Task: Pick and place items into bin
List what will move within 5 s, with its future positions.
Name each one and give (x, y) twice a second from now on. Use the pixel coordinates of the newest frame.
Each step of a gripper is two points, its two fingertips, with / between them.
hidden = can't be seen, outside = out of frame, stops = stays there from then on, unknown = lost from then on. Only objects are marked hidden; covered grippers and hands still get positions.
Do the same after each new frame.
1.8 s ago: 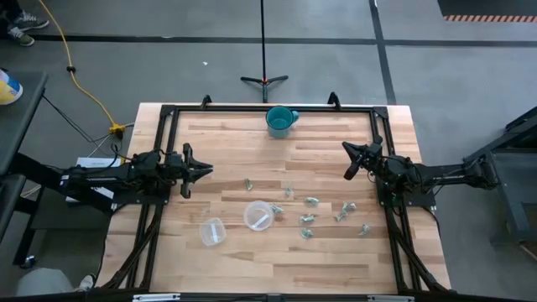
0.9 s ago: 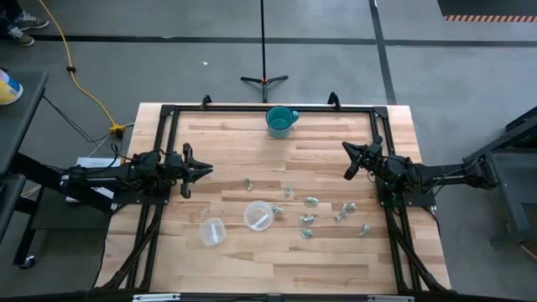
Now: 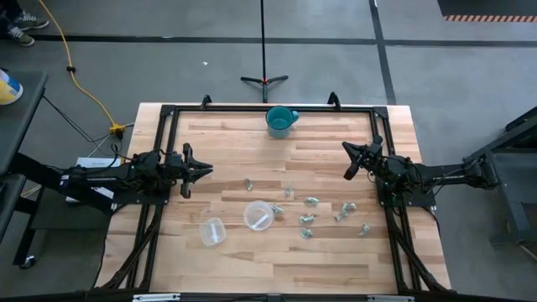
robot's right gripper: (342, 143)/(343, 143) (342, 143)/(343, 143) (343, 143)/(343, 143) (343, 143)/(343, 143) (340, 146)/(341, 144) (324, 144)/(331, 133) (321, 164)/(324, 154) (332, 203)/(333, 195) (340, 202)/(341, 194) (346, 208)/(348, 195) (351, 208)/(353, 196)

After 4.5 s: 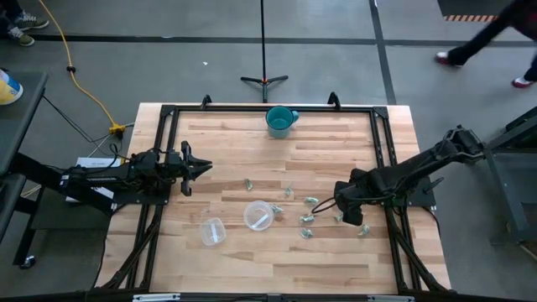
green wrapped candy: hidden hidden hidden hidden hidden (275, 195) (257, 205) (260, 218) stops
robot's right gripper: (346, 208)/(348, 195) (351, 208)/(353, 196) (352, 208)/(353, 201) (344, 202)/(344, 201) (316, 192)/(316, 192) (274, 197)/(274, 197) (256, 207)/(256, 207) (259, 212)/(258, 206) (284, 186)/(289, 181) stops

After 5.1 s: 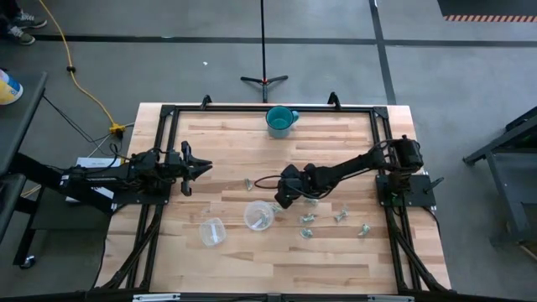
robot's right gripper: (286, 187)/(291, 183) (287, 185)/(287, 184) (282, 205)/(285, 200) (289, 211)/(293, 199) (289, 211)/(292, 203) (291, 208)/(291, 208) (262, 210)/(262, 210) (257, 218)/(258, 213) (276, 211)/(279, 200) (277, 216)/(279, 205) (276, 214)/(277, 208)

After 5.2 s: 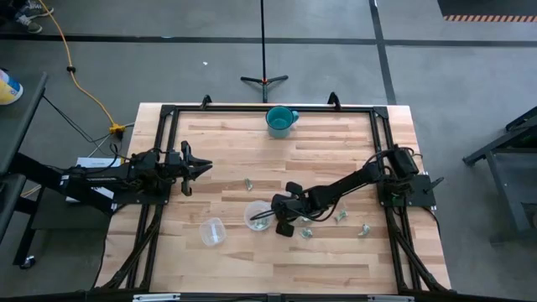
green wrapped candy: (307, 219) (307, 219) (307, 219) hidden hidden hidden hidden hidden (259, 217) stops
robot's right gripper: (277, 211)/(277, 211) (269, 199)/(270, 199) (262, 218)/(262, 212) (300, 223)/(300, 212) (307, 224)/(307, 215) (306, 224)/(306, 216) (305, 221)/(305, 219) (273, 216)/(273, 216) (259, 216)/(258, 211) (294, 216)/(296, 204) (311, 205)/(314, 194)

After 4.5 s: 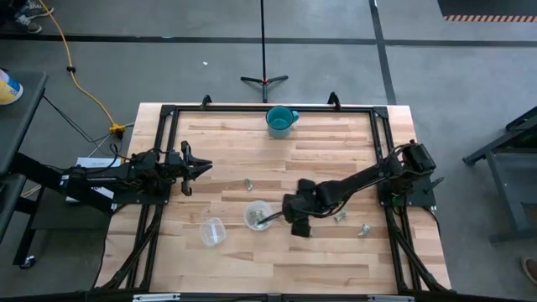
green wrapped candy: (306, 233) (306, 233) (306, 233) (306, 233) (306, 233) (306, 233) (306, 233) hidden hidden (285, 234) (254, 220)
robot's right gripper: (294, 216)/(296, 204) (311, 205)/(314, 194) (303, 204)/(303, 203) (261, 212)/(261, 211) (263, 217)/(262, 206) (321, 219)/(325, 206) (308, 238)/(309, 224) (306, 241)/(306, 227) (306, 239)/(307, 229) (295, 236)/(295, 235) (252, 217)/(252, 217)

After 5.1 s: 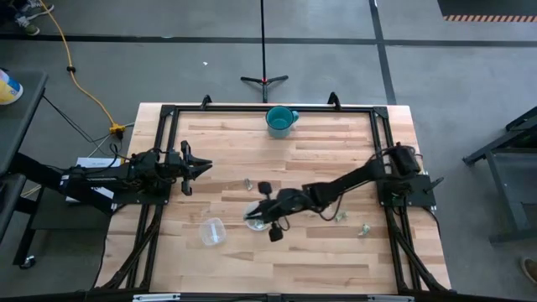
green wrapped candy: (246, 216) (230, 224) (214, 232) stops
robot's right gripper: (246, 218)/(246, 218) (220, 228)/(220, 228) (214, 232)/(212, 228) (230, 222)/(227, 210) (256, 219)/(254, 211) (269, 215)/(270, 210) (300, 220)/(301, 214) (300, 225)/(300, 216) (306, 243)/(305, 229) (304, 229)/(305, 218) (306, 221)/(308, 210)

